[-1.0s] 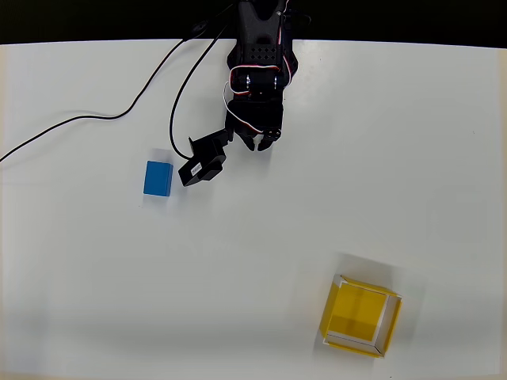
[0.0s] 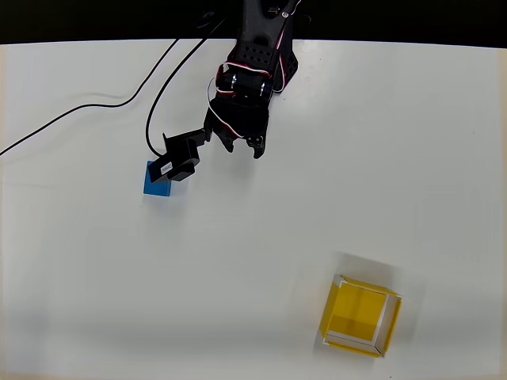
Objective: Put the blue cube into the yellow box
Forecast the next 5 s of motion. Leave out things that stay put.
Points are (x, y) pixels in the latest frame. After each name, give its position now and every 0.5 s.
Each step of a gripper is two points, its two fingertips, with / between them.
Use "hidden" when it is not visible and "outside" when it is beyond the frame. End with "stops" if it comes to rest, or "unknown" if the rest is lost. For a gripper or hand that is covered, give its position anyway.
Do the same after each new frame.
blue cube: (158, 179) (158, 179) (158, 179) (158, 179) (157, 179) (156, 180) (190, 217) (224, 254) (262, 285) (306, 308) (349, 331)
gripper: (234, 152)/(251, 156) (185, 159)/(219, 171) (148, 145)/(192, 164) (137, 159)/(179, 179) (140, 169)/(182, 187) (140, 175)/(167, 186) (140, 190)/(158, 197) (168, 257)/(190, 263) (264, 301)/(287, 298) (316, 337)/(339, 330) (340, 345)/(362, 338)

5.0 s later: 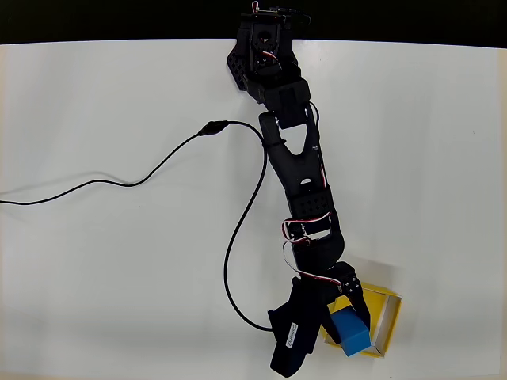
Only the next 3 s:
blue cube: (349, 331) (354, 328) (371, 309) stops
gripper: (340, 345)/(362, 338) (342, 345)/(363, 338) (349, 344)/(376, 335) (309, 325)/(313, 325) (295, 257)/(296, 257) (278, 207)/(278, 207) (248, 184)/(248, 184)

